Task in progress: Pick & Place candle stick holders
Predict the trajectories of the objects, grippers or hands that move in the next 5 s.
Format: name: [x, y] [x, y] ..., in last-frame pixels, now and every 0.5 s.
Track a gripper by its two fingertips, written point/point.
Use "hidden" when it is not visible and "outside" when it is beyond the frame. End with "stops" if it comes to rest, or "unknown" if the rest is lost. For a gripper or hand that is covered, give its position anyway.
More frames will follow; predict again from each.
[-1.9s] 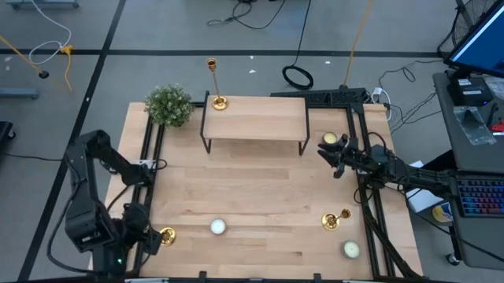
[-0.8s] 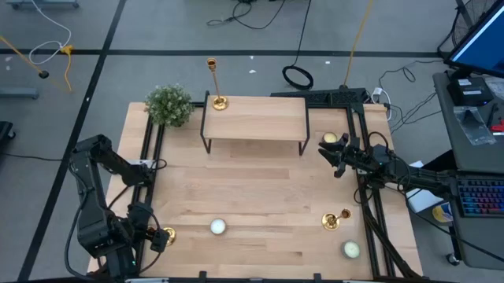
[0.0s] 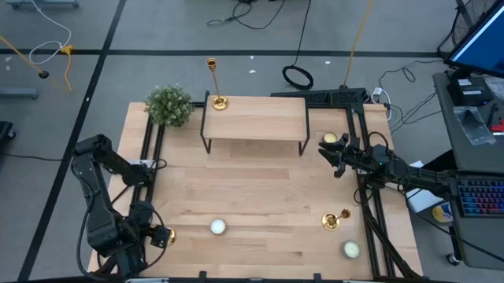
short gold candlestick holder: [161, 235] [161, 235] [161, 235] [170, 225] [179, 215] [189, 202] [204, 169] [217, 132] [219, 111] [213, 106] [212, 110]
robot's left gripper: [141, 225]/[158, 229] [144, 225]/[156, 228] [146, 226]/[154, 228] [150, 223]/[158, 225] [162, 211]/[169, 213] [176, 189]/[183, 192] [192, 154]/[199, 158] [202, 112]/[209, 116] [208, 94]/[215, 99] [205, 89]/[213, 93] [205, 88]/[214, 93]

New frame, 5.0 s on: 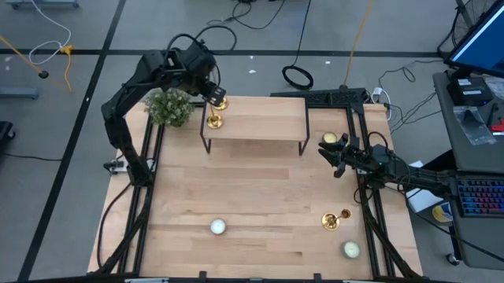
robot's left gripper: [205, 88]/[214, 93] [206, 88]/[213, 92] [200, 79]/[206, 82] [212, 121]/[216, 125] [222, 153]/[224, 159] [226, 161]/[228, 166] [241, 182]/[243, 188] [241, 180]/[243, 185] [216, 169]/[217, 174] [202, 162]/[202, 166] [200, 163]/[201, 167]
robot's right gripper: [317, 150]/[318, 145] [317, 150]/[318, 145] [318, 150]/[318, 145] [318, 149]/[318, 145] [318, 149]/[318, 146] [324, 155]/[322, 151] [338, 160]/[334, 154] [330, 168]/[326, 162] [327, 167]/[323, 160] [326, 192]/[323, 187] [347, 214]/[346, 211]

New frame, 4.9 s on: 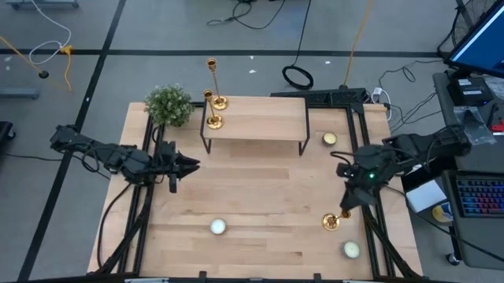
robot's right gripper: [344, 212]/[343, 209] [358, 217]/[359, 214] [361, 212]/[361, 208] [362, 219]/[363, 214] [366, 223]/[366, 218] [361, 223]/[362, 217] [357, 222]/[358, 213] [357, 222]/[357, 213] [358, 218]/[357, 208] [354, 211]/[349, 200] [348, 219]/[342, 208]

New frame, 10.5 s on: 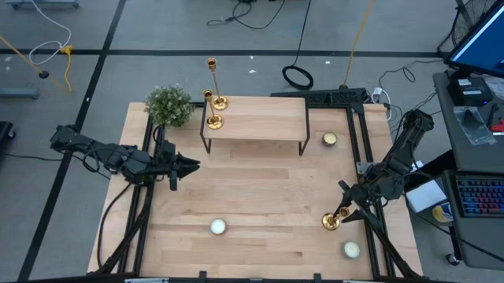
medium gold candlestick holder: [335, 219] [337, 219] [327, 207] [322, 186] [323, 163] [327, 149] [302, 140] [271, 123] [258, 115] [244, 106] [236, 100]
robot's right gripper: [341, 222]/[336, 216] [339, 220]/[335, 215] [331, 205]/[329, 199] [332, 181]/[330, 176] [338, 152]/[337, 147] [333, 140]/[333, 135] [304, 130]/[304, 125] [268, 112]/[269, 106] [245, 95]/[246, 91] [232, 87]/[233, 82] [229, 85]/[230, 81]

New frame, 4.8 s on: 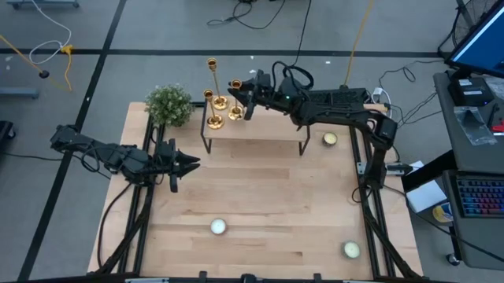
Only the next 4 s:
robot's right gripper: [229, 87]/[230, 83] [229, 84]/[230, 81] [228, 87]/[229, 83] [227, 91]/[228, 87] [227, 91]/[228, 87] [225, 94]/[227, 89] stops

